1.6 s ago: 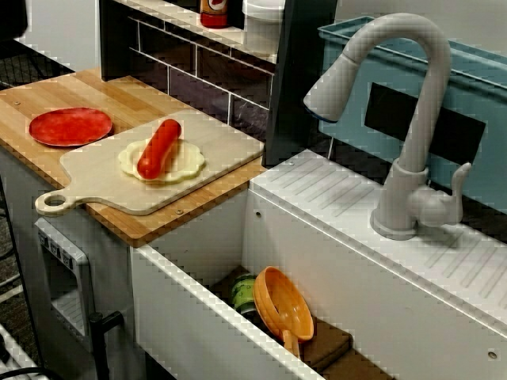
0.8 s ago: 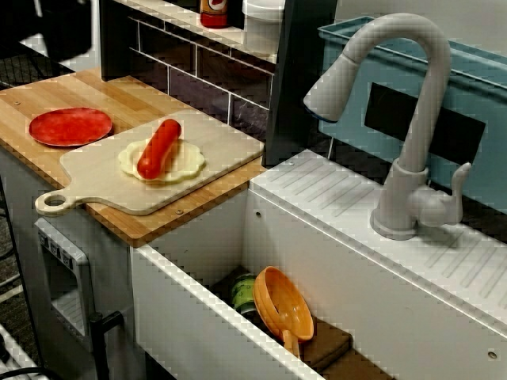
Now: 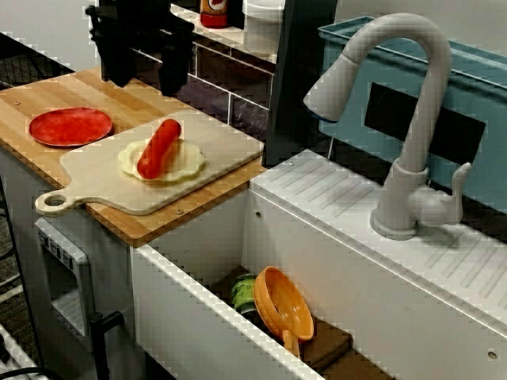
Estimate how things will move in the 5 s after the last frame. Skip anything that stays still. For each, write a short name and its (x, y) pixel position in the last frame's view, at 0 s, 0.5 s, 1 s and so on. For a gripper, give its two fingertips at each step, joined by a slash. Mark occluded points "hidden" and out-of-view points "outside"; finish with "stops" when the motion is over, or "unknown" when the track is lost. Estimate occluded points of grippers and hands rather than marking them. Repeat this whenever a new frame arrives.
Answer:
red sausage: (159, 149) (159, 149) (159, 149) (157, 149) (154, 150) (155, 149) (138, 131) (116, 110) (96, 98) (77, 89) (64, 88)
black robot gripper: (120, 86)/(169, 96) (131, 111)/(176, 119) (134, 125)/(177, 132) (130, 134)/(172, 140) (128, 150)/(170, 155) (138, 154)/(173, 159) (125, 136)/(157, 141) (107, 114)/(138, 119) (87, 101)/(118, 106) (66, 91)/(97, 95) (53, 89)/(83, 93)

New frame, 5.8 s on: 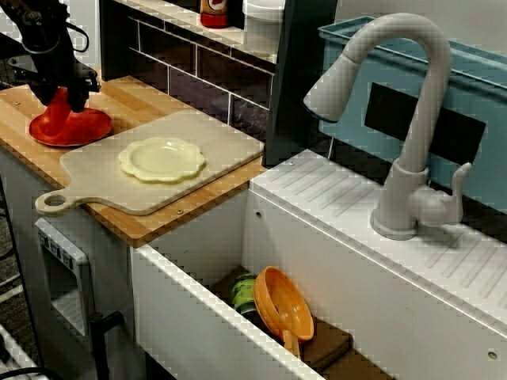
red sausage: (58, 109) (59, 117) (63, 119) stops
black robot gripper: (48, 105)/(77, 112) (46, 110)/(79, 115) (44, 108)/(83, 112) (40, 97)/(80, 101) (36, 85)/(77, 89) (58, 76)/(101, 81) (81, 67)/(124, 73) (124, 92)/(167, 100) (122, 122)/(164, 132) (96, 138)/(136, 151) (82, 153)/(121, 166)

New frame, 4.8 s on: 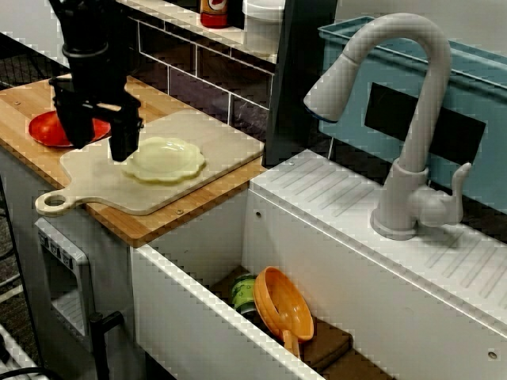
pale yellow scalloped plate: (162, 160) (162, 160) (162, 160) (162, 160) (162, 160) (162, 160) (164, 160) (164, 159) (162, 158) (163, 151) (166, 150)
black robot gripper: (81, 148)/(119, 161) (85, 161)/(125, 172) (100, 172)/(140, 184) (105, 178)/(144, 192) (101, 179)/(139, 194) (106, 182)/(134, 192) (117, 185)/(129, 190) (125, 183)/(132, 185) (132, 177)/(139, 180) (144, 174)/(152, 176) (149, 167)/(156, 169)

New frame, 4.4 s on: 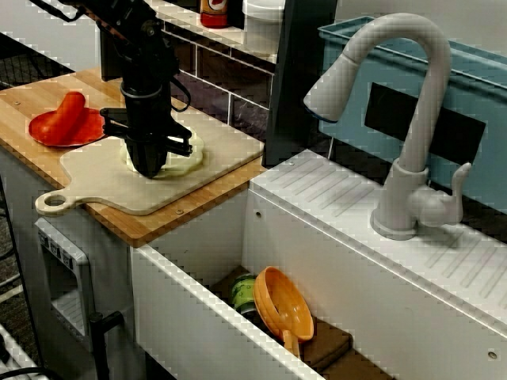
black robot gripper: (143, 175)/(151, 177) (148, 168)/(156, 170) (152, 162)/(160, 163) (158, 156)/(166, 158) (164, 153)/(172, 155) (169, 152)/(177, 153) (172, 151)/(180, 153) (178, 149)/(186, 151) (183, 145)/(191, 146) (181, 142)/(190, 144) (147, 139)/(182, 146)

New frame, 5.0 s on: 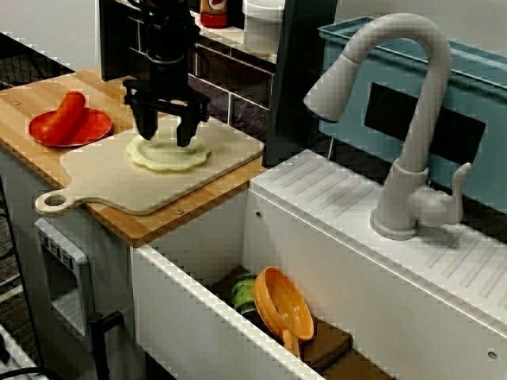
red sausage: (63, 119) (63, 119) (63, 119) (63, 119) (63, 119) (63, 119) (61, 118) (57, 117) (54, 117) (61, 113) (74, 107)
black robot gripper: (147, 139)/(182, 146) (115, 128)/(152, 136) (82, 117)/(121, 126) (62, 111)/(102, 120) (50, 107)/(90, 116) (39, 104)/(78, 113) (38, 107)/(74, 116) (39, 111)/(72, 120) (41, 115)/(70, 124) (50, 115)/(78, 122) (65, 110)/(93, 117)

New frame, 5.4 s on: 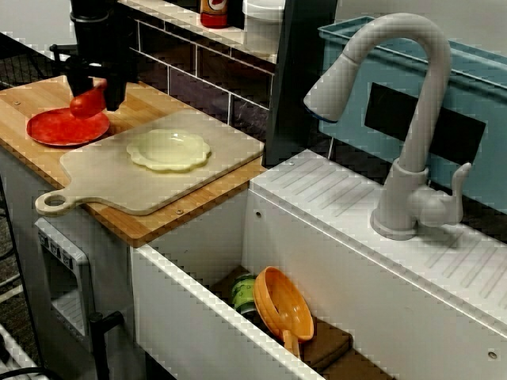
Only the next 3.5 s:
red sausage: (93, 100) (112, 104) (128, 115) (135, 123) (154, 133) (152, 138) (125, 137) (68, 137)
black robot gripper: (83, 104)/(112, 111) (103, 108)/(132, 116) (117, 120)/(147, 127) (124, 127)/(154, 134) (141, 137)/(171, 145) (130, 136)/(170, 144) (118, 128)/(161, 132) (103, 115)/(149, 116)

